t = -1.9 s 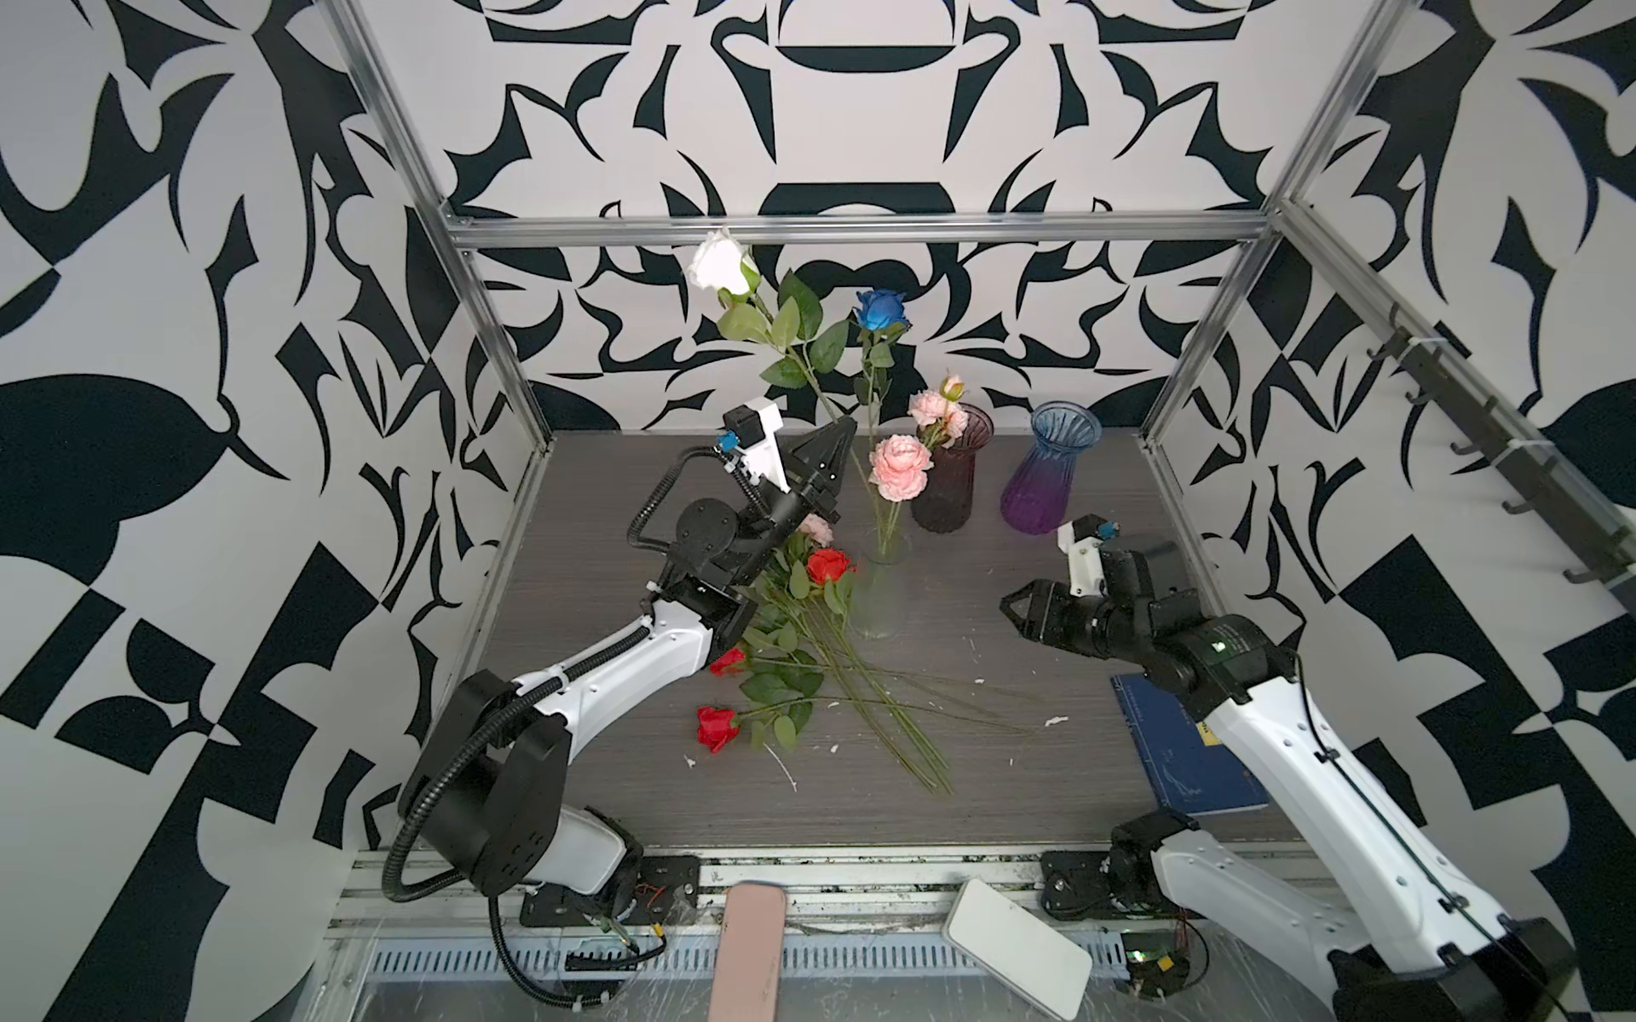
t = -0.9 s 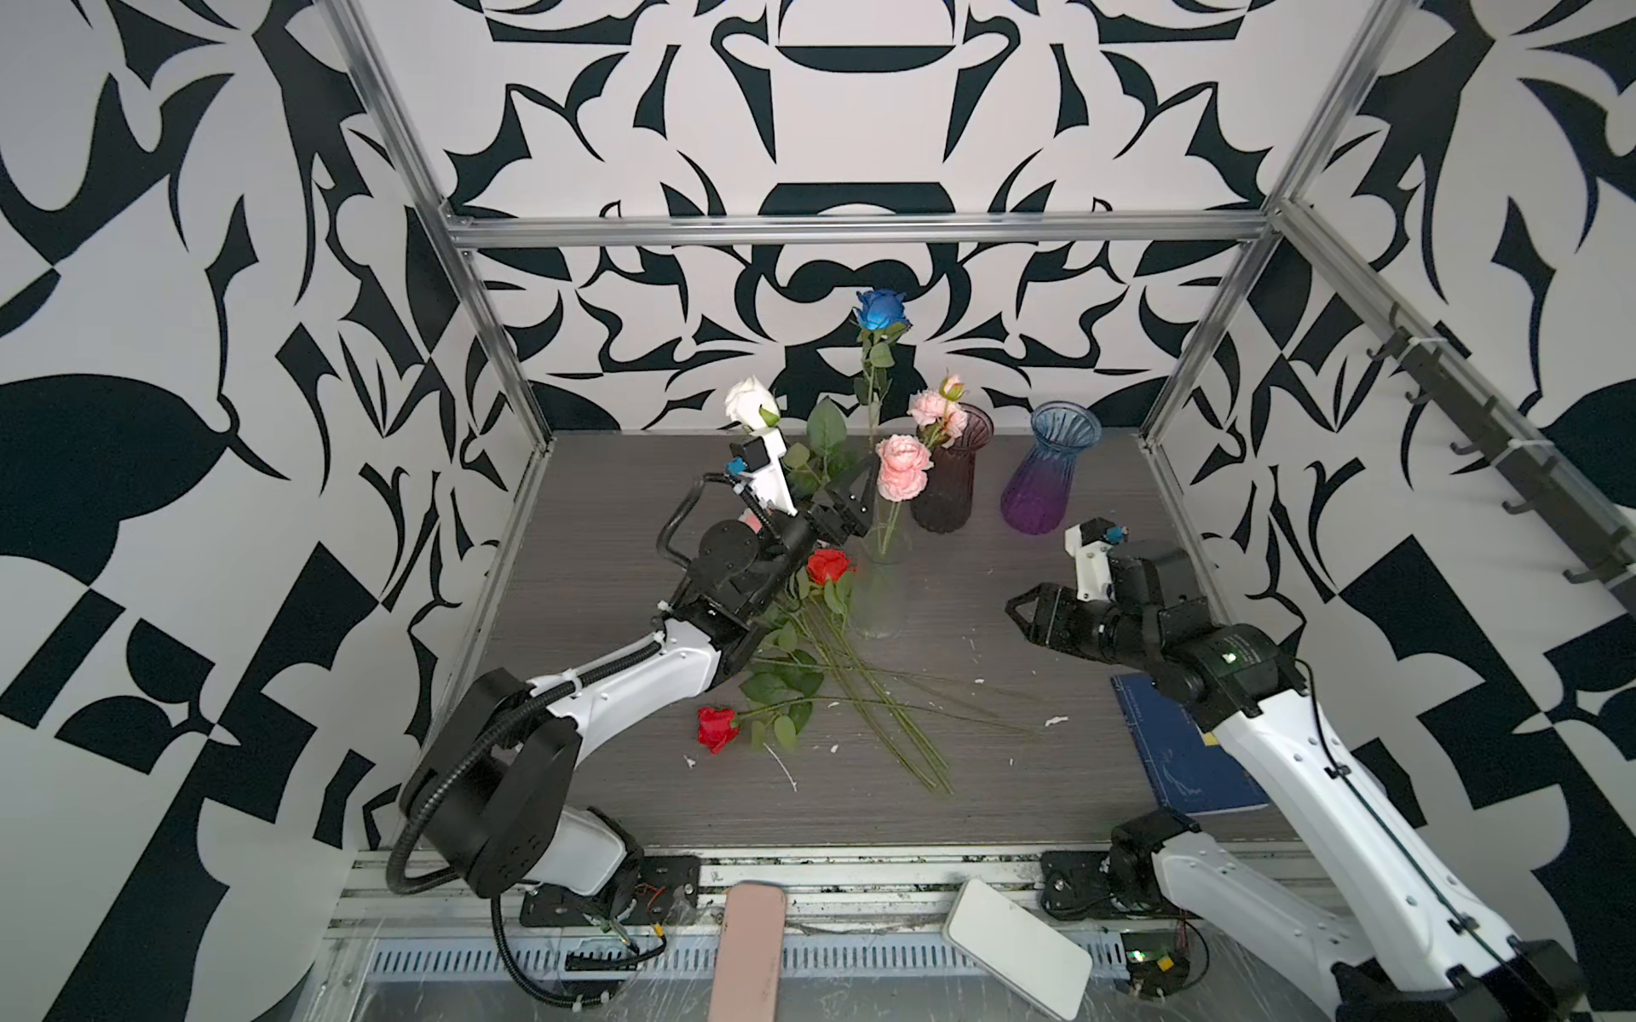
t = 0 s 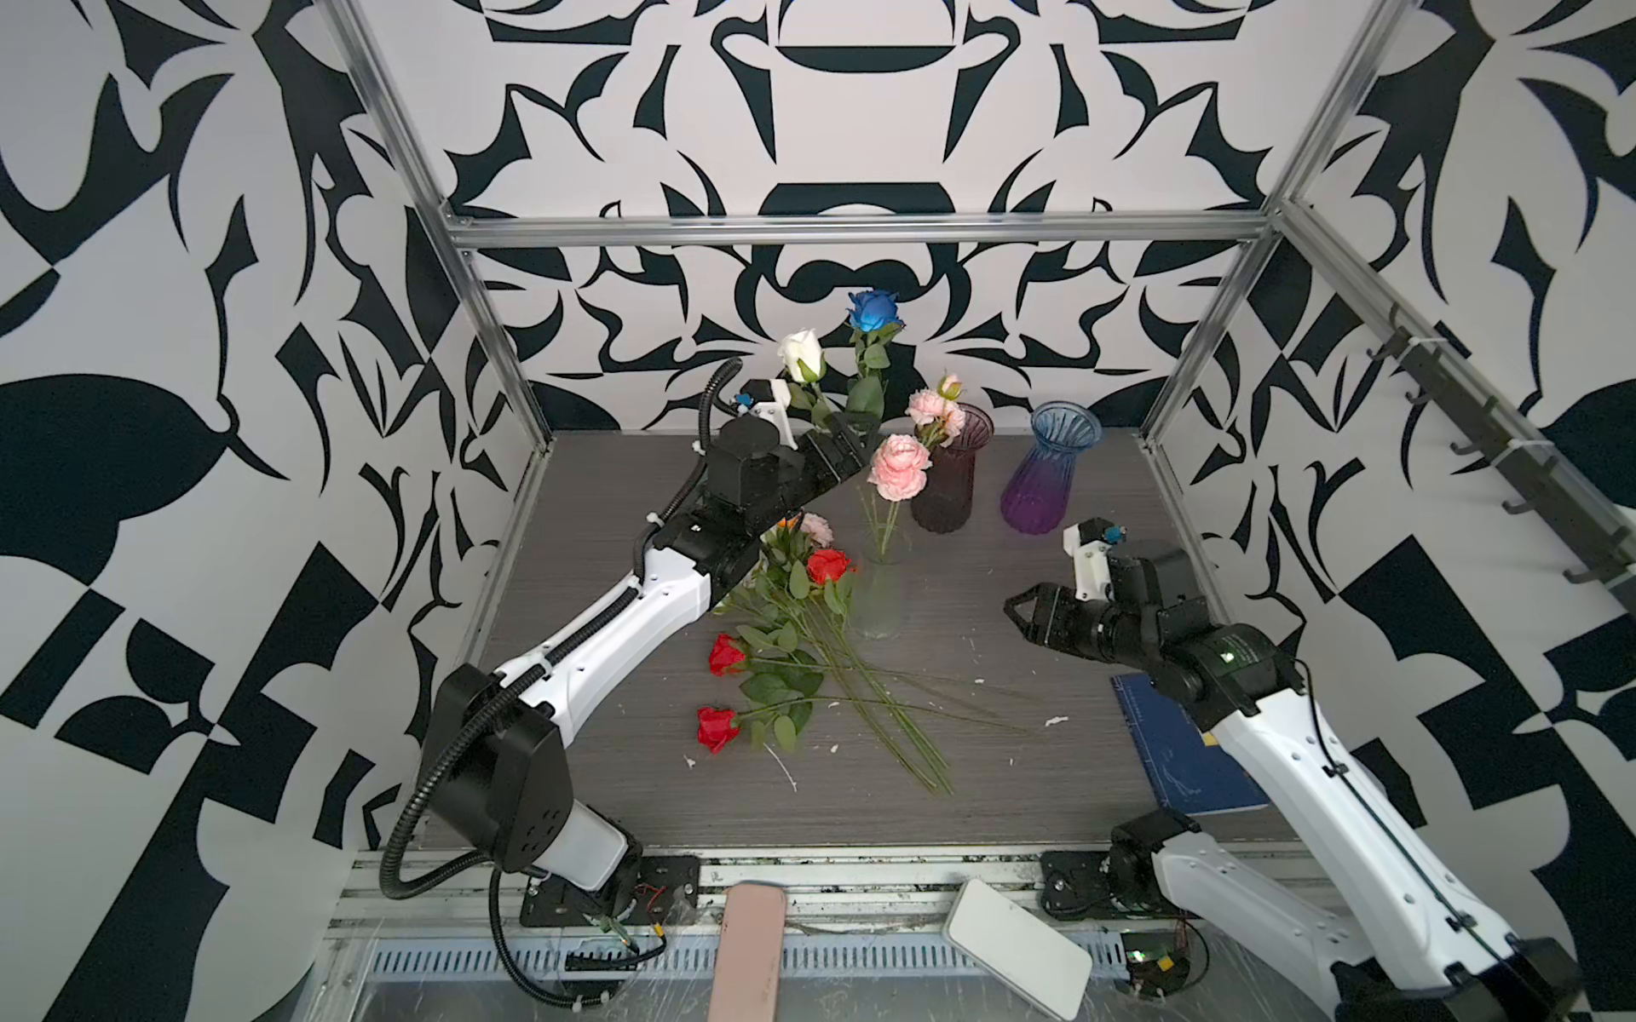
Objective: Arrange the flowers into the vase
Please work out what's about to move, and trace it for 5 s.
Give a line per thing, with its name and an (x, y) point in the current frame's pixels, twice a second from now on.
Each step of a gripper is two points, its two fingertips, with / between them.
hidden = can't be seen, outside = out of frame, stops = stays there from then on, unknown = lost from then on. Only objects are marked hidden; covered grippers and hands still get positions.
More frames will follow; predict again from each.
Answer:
white rose: (838, 434) (815, 445) (800, 470) stops
pink rose: (808, 618) (808, 618) (808, 618) (808, 618) (808, 618) (811, 614) (824, 593) (825, 568) (808, 557) (757, 529) (596, 423)
robot's left gripper: (834, 449)/(877, 419) (807, 475)/(848, 448) (761, 560)/(800, 539) (718, 615)/(762, 580) (719, 615)/(761, 572) (714, 611)/(757, 568) (719, 612)/(763, 570) (743, 605)/(783, 564) (793, 575)/(806, 561) (803, 564)/(804, 563) (683, 511)/(684, 509)
robot's right gripper: (1007, 605)/(1033, 613) (984, 600)/(1007, 609) (930, 638)/(950, 643) (867, 710)/(877, 710) (858, 713)/(866, 712) (863, 719)/(872, 718) (864, 706)/(865, 706) (849, 669)/(849, 669) (816, 653)/(816, 652) (810, 652)/(811, 652) (850, 620)/(873, 616)

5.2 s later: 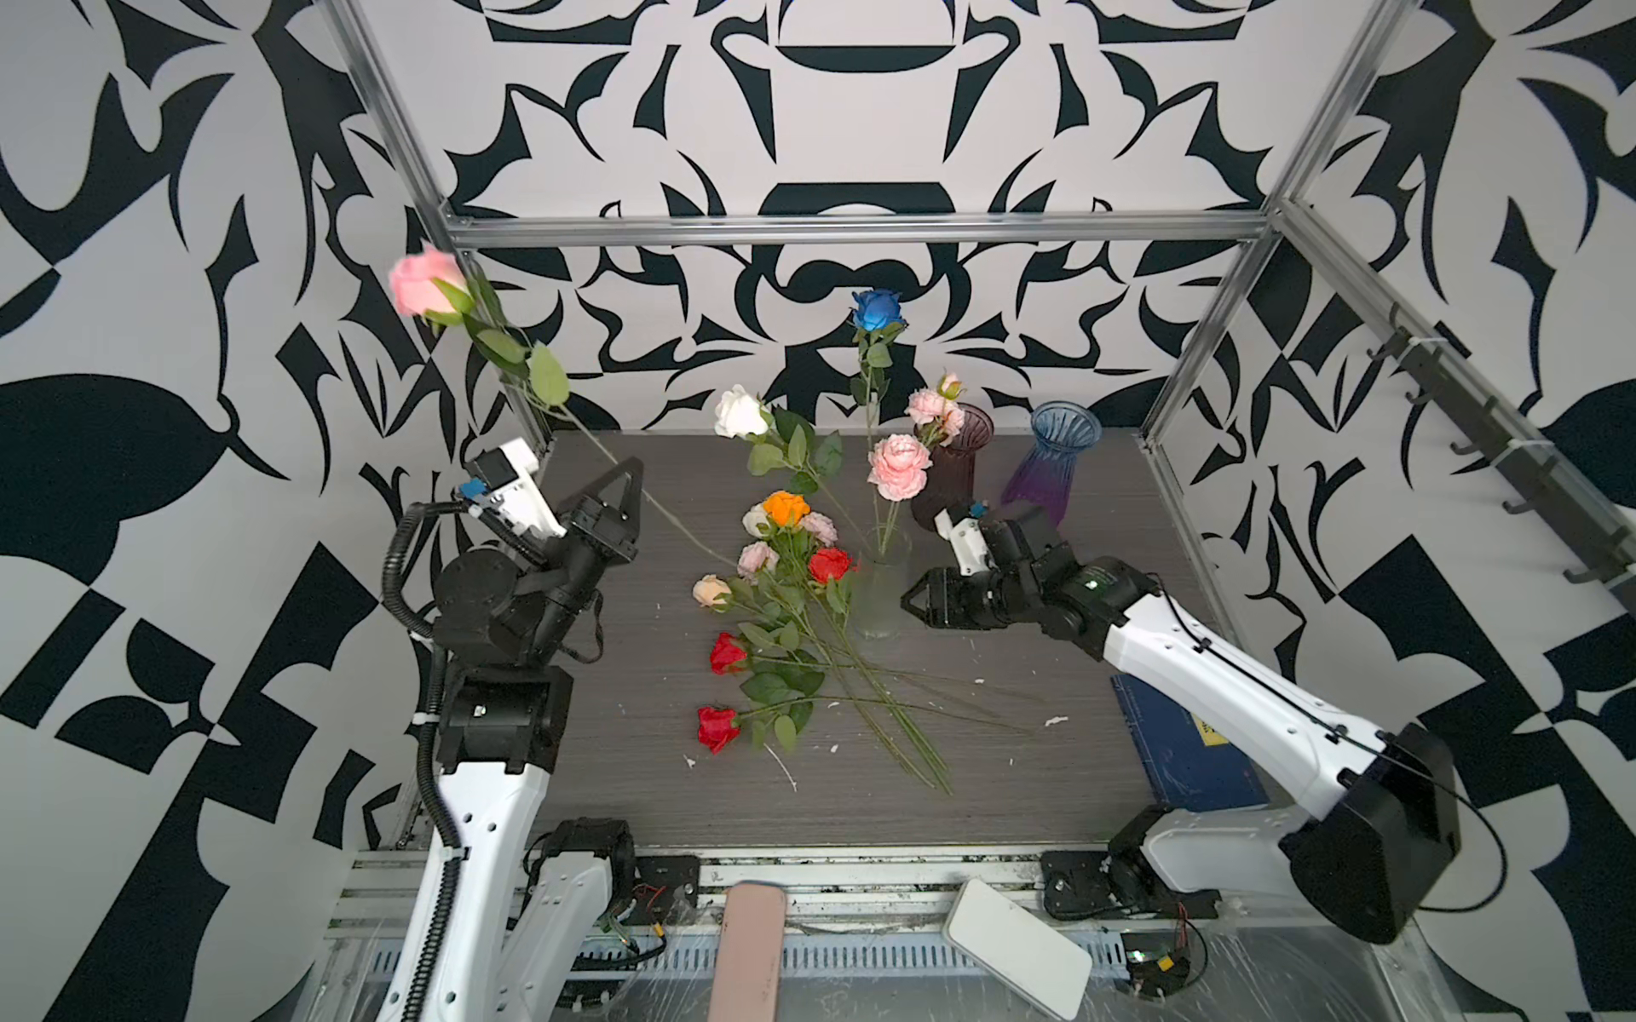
pink rose: (532, 381) (706, 276) (867, 291) (902, 313) (910, 332) (904, 349) (886, 378) (856, 455) (856, 434) (832, 448) (828, 450)
robot's left gripper: (640, 463)/(642, 462) (817, 418)/(818, 420) (896, 429)/(897, 431) (899, 426)/(900, 428) (903, 429)/(905, 431) (897, 437)/(898, 439) (876, 431)/(898, 444) (846, 425)/(886, 442) (825, 343)/(879, 353) (755, 365)/(815, 363) (821, 486)/(852, 576)
robot's right gripper: (901, 603)/(924, 604) (929, 601)/(951, 606) (938, 608)/(960, 612) (942, 613)/(964, 618) (950, 615)/(972, 620) (955, 618)/(978, 622) (960, 617)/(982, 622) (960, 617)/(982, 621) (960, 615)/(981, 621) (961, 620)/(982, 626) (945, 608)/(967, 614)

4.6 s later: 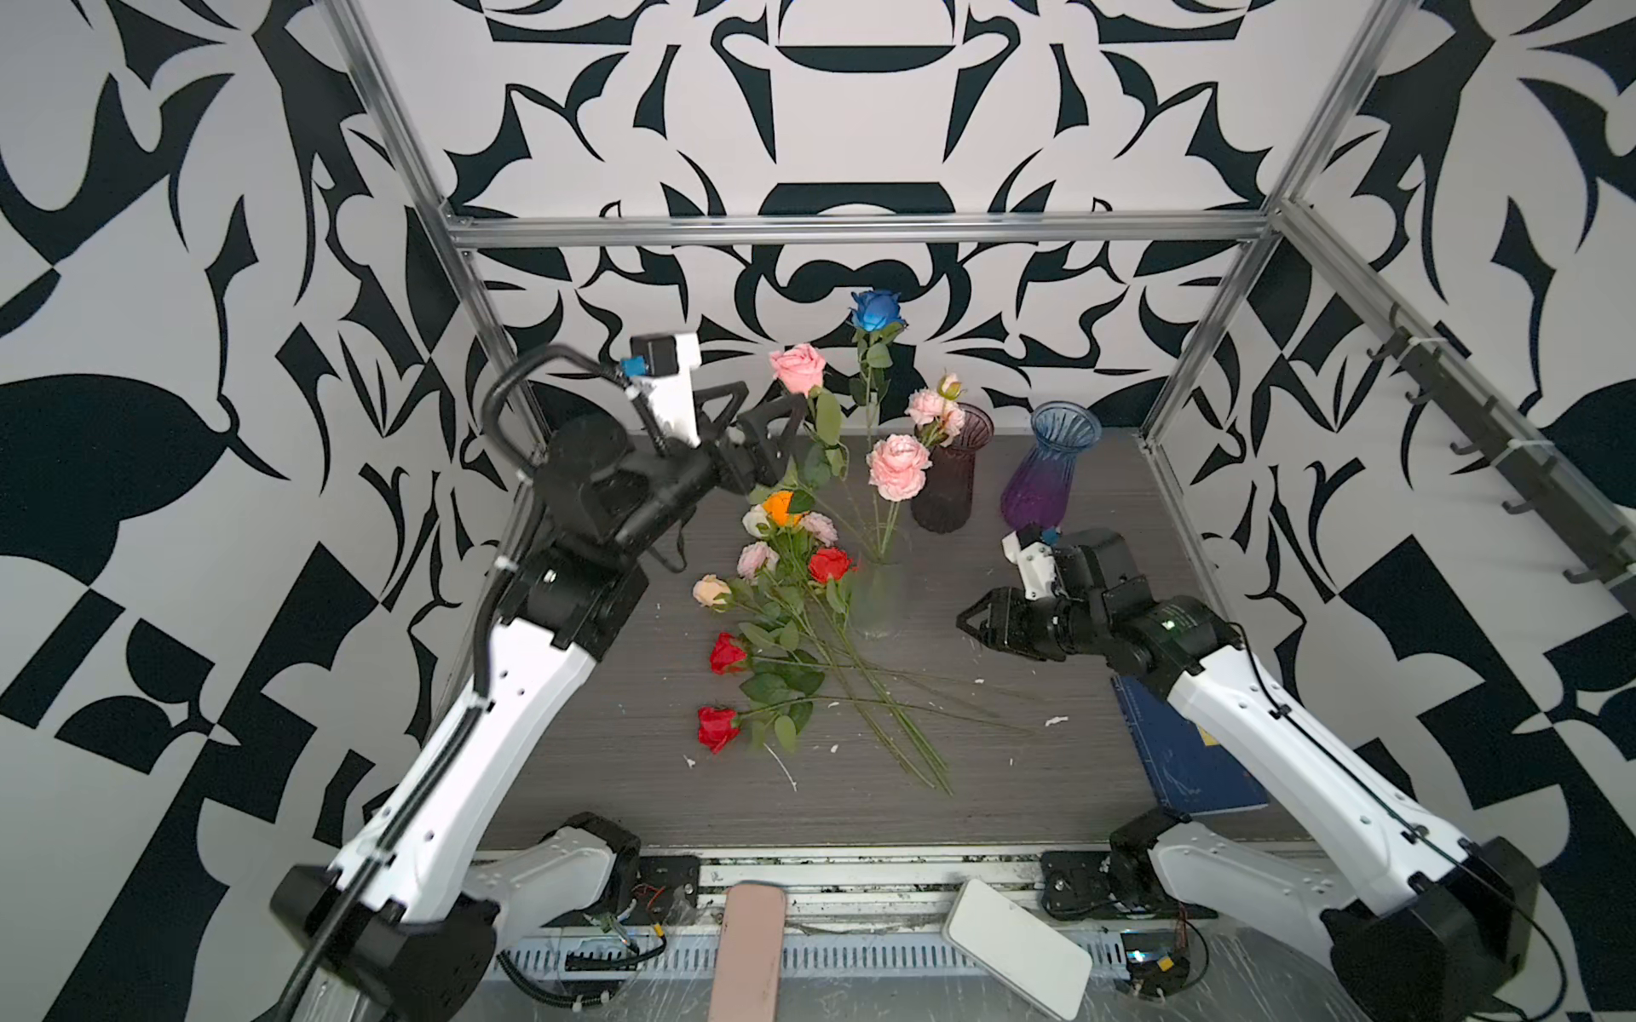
white rose: (800, 483) (800, 485) (800, 485) (800, 485) (800, 485) (800, 485) (800, 485) (800, 485) (800, 480) (795, 437) (751, 401)
pink rose: (828, 450) (828, 450) (827, 450) (826, 450) (826, 450) (826, 450) (826, 450) (826, 450) (826, 445) (818, 401) (772, 370)
blue rose: (874, 396) (874, 396) (874, 396) (874, 396) (874, 396) (874, 396) (874, 396) (874, 396) (874, 391) (867, 358) (813, 327)
pink multi-bloom flower stem: (907, 468) (907, 468) (907, 468) (907, 468) (907, 468) (907, 468) (907, 468) (907, 468) (907, 462) (897, 422) (846, 383)
clear glass vase: (879, 588) (879, 588) (879, 588) (879, 588) (879, 588) (879, 588) (879, 588) (879, 588) (879, 583) (874, 537) (836, 494)
robot's left gripper: (751, 387)/(808, 400) (840, 506)/(864, 600) (886, 579)/(916, 644) (869, 590)/(909, 637) (862, 585)/(909, 630) (859, 549)/(913, 590) (865, 537)/(918, 571) (867, 540)/(917, 569) (870, 538)/(910, 562) (863, 496)/(901, 518) (846, 446)/(881, 463)
robot's right gripper: (960, 620)/(980, 626) (943, 603)/(964, 609) (951, 603)/(973, 609) (975, 630)/(998, 635) (1004, 669)/(1029, 674) (1004, 670)/(1030, 673) (1009, 667)/(1036, 670) (1011, 663)/(1038, 664) (1007, 659)/(1034, 660) (1002, 649)/(1029, 650) (993, 634)/(1020, 635)

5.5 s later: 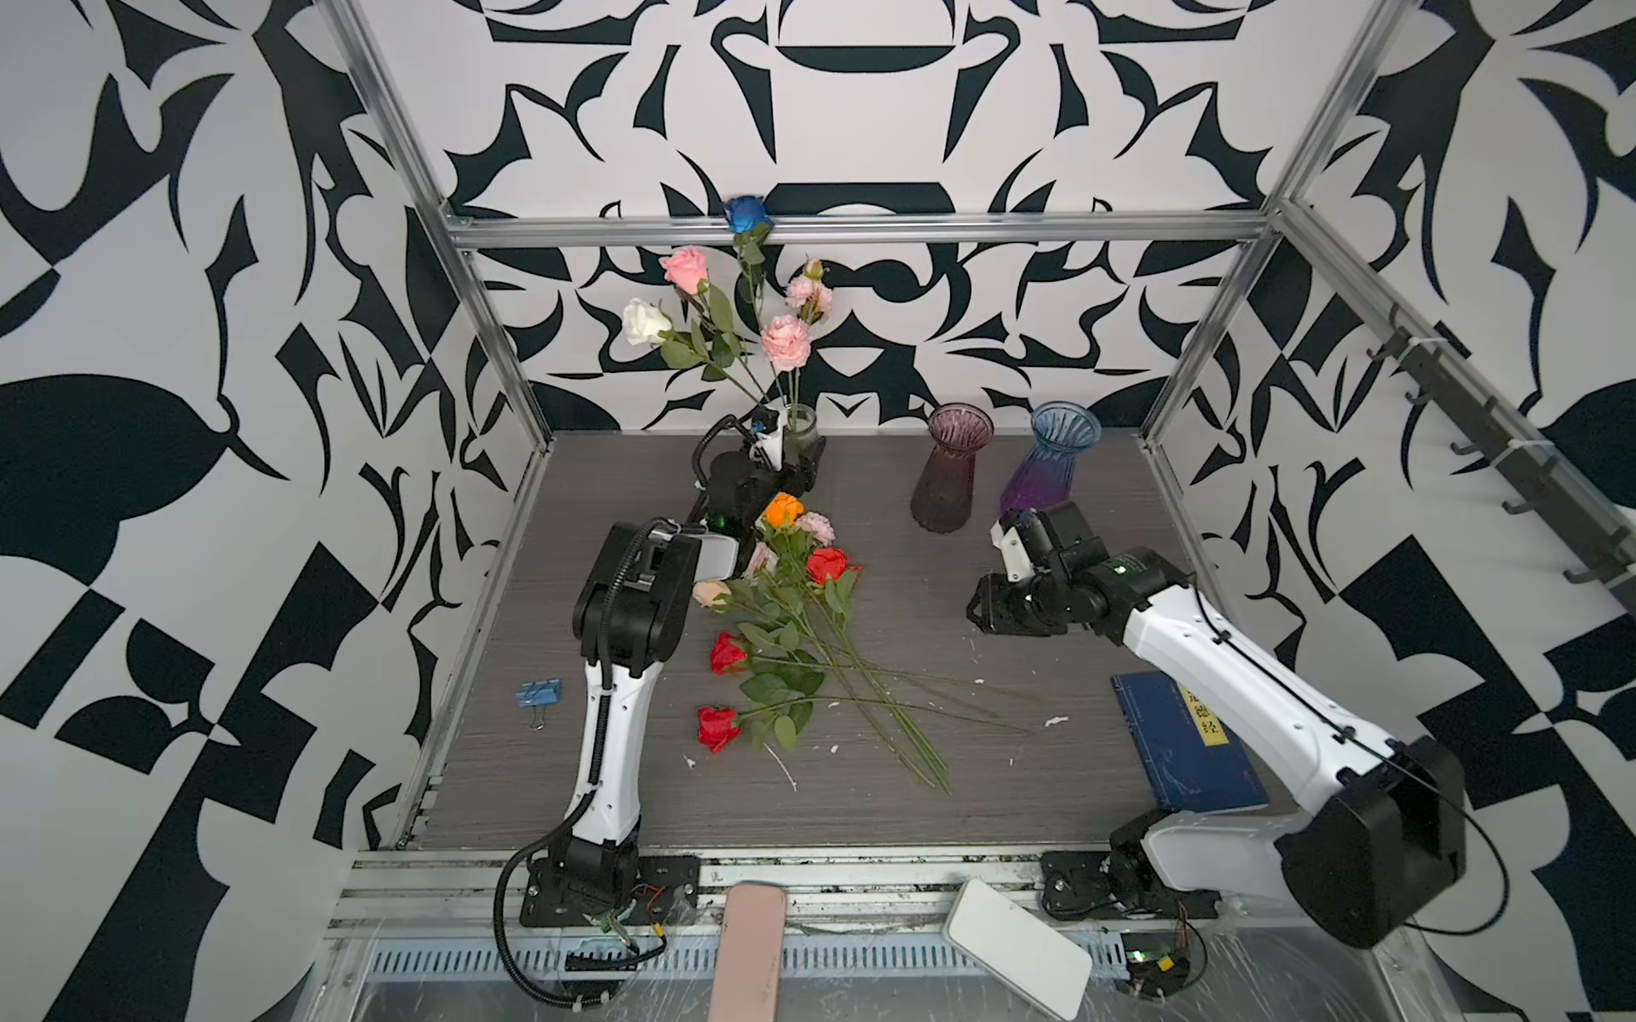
clear glass vase: (798, 452) (783, 463) (777, 463) (772, 457) stops
dark maroon glass vase: (948, 470) (948, 470) (948, 470) (948, 470) (948, 470) (948, 470) (948, 470) (948, 470) (948, 470) (939, 516) (925, 574)
robot's left gripper: (786, 424)/(821, 436) (763, 436)/(799, 449) (766, 438)/(801, 453) (766, 427)/(800, 443) (751, 424)/(791, 443) (742, 424)/(791, 446) (722, 455)/(775, 476) (705, 515)/(768, 527) (679, 592)/(743, 590) (694, 599)/(755, 592) (698, 604)/(754, 577)
robot's right gripper: (969, 612)/(995, 614) (949, 603)/(973, 606) (950, 603)/(975, 606) (959, 603)/(984, 606) (960, 607)/(985, 610) (960, 610)/(985, 613) (970, 584)/(992, 592) (1005, 434)/(1020, 450) (983, 420)/(994, 434) (976, 457)/(979, 459) (968, 570)/(971, 572)

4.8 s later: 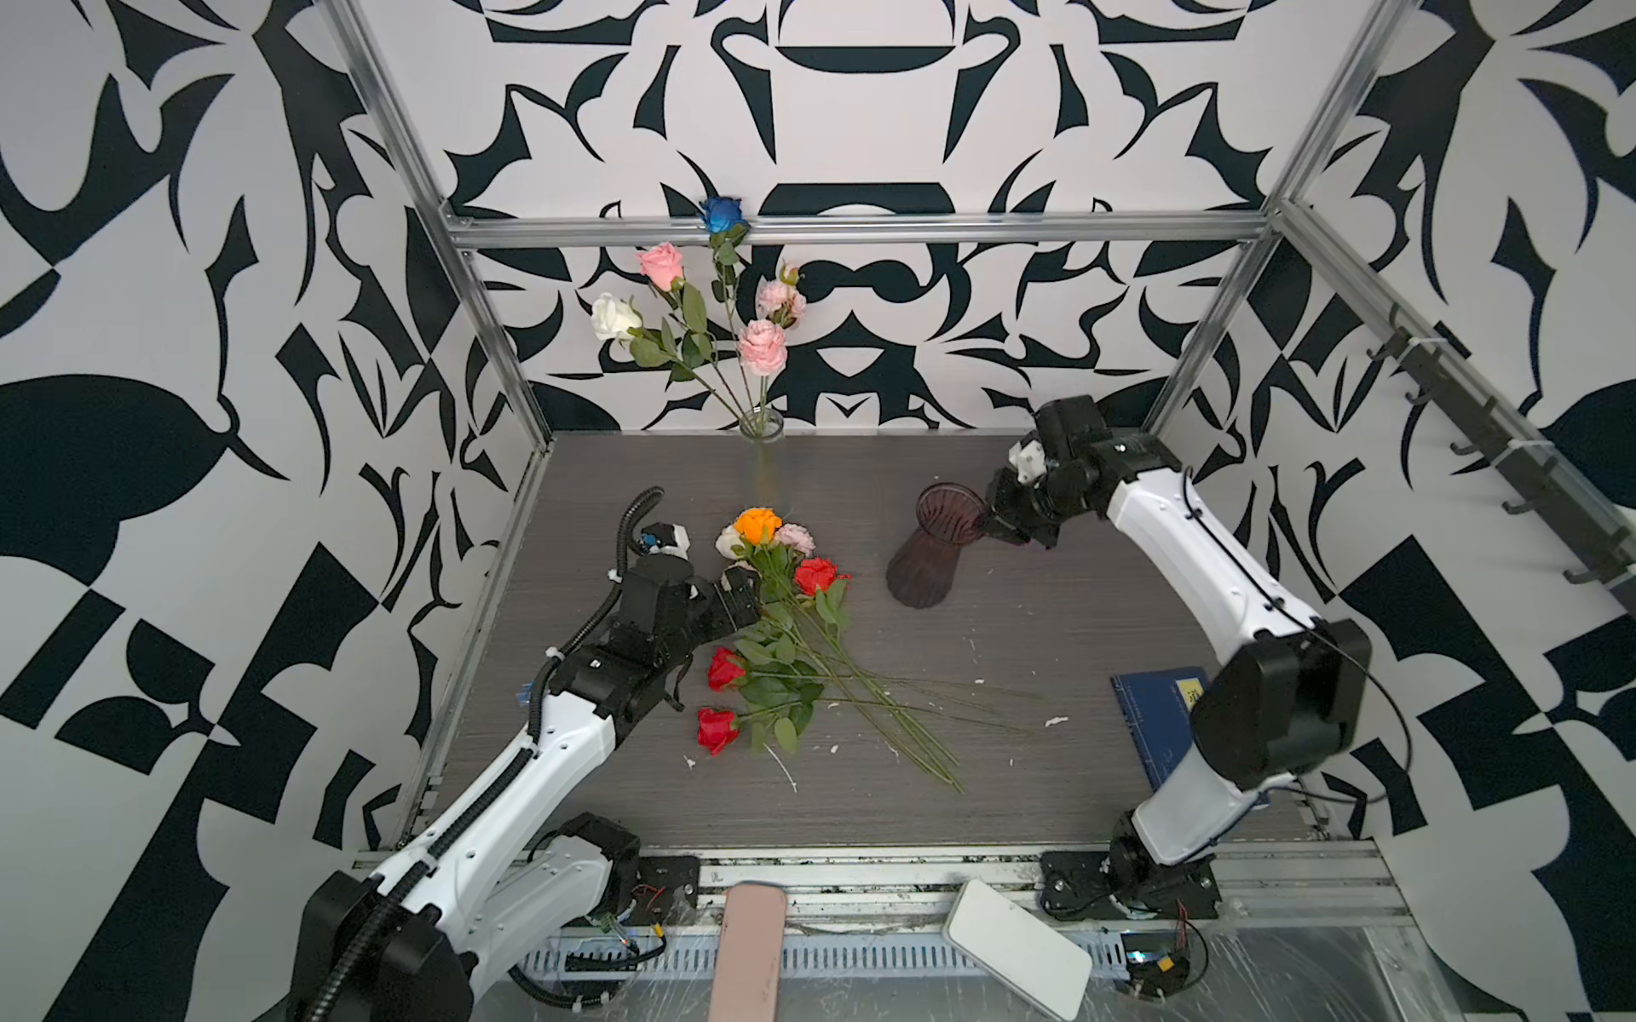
dark maroon glass vase: (933, 544) (918, 602) stops
red rose: (805, 718) (805, 718) (805, 718) (805, 718) (805, 718) (805, 718) (805, 718) (805, 718) (805, 718) (803, 708) (746, 669)
robot's left gripper: (699, 598)/(758, 577) (692, 609)/(745, 578) (699, 613)/(751, 583) (728, 616)/(780, 590) (748, 617)/(798, 592) (780, 746)/(812, 707) (833, 739)/(852, 704) (819, 718)/(831, 693) (833, 707)/(841, 688) (834, 698)/(834, 696) (783, 648)/(783, 646)
robot's right gripper: (973, 524)/(976, 526) (962, 582)/(964, 583) (949, 560)/(968, 570) (975, 595)/(992, 595) (870, 738)/(889, 722) (932, 735)/(952, 725) (1039, 774)/(1056, 771) (1054, 793)/(1072, 789) (1042, 780)/(1059, 773) (1042, 780)/(1058, 773) (1022, 771)/(1037, 762)

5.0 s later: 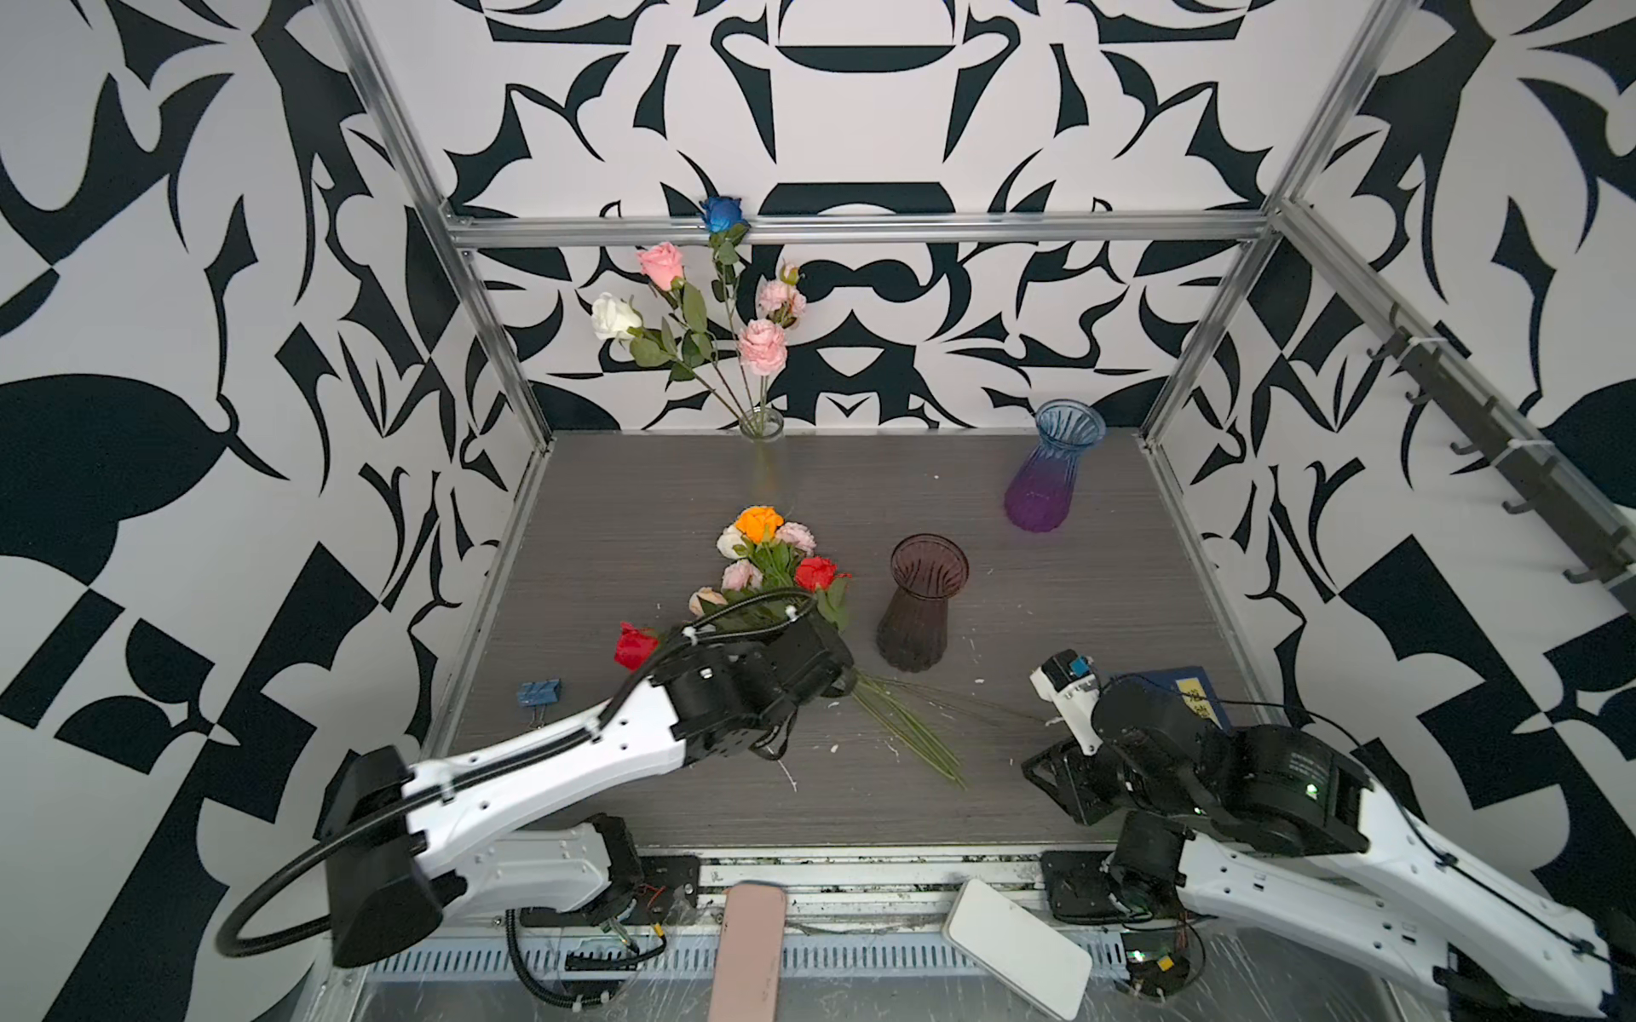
red rose: (746, 669) (691, 486) (782, 297) (821, 314) (859, 340) (918, 445) stops
robot's left gripper: (783, 648)/(783, 646) (711, 469)/(712, 468) (838, 350)/(840, 350) (867, 377)/(869, 378) (895, 395)/(896, 396) (904, 440)/(947, 457) (815, 468)/(867, 472) (775, 570)/(803, 543) (804, 604)/(817, 585) (805, 630)/(813, 617) (807, 634)/(814, 623)
robot's right gripper: (1022, 771)/(1037, 762) (1018, 742)/(1035, 740) (1048, 730)/(1064, 737) (1051, 726)/(1066, 737) (1040, 730)/(1057, 737) (1047, 726)/(1063, 734) (1008, 717)/(1025, 722) (895, 716)/(910, 711) (894, 711)/(909, 707) (912, 714)/(927, 710) (924, 706)/(939, 703)

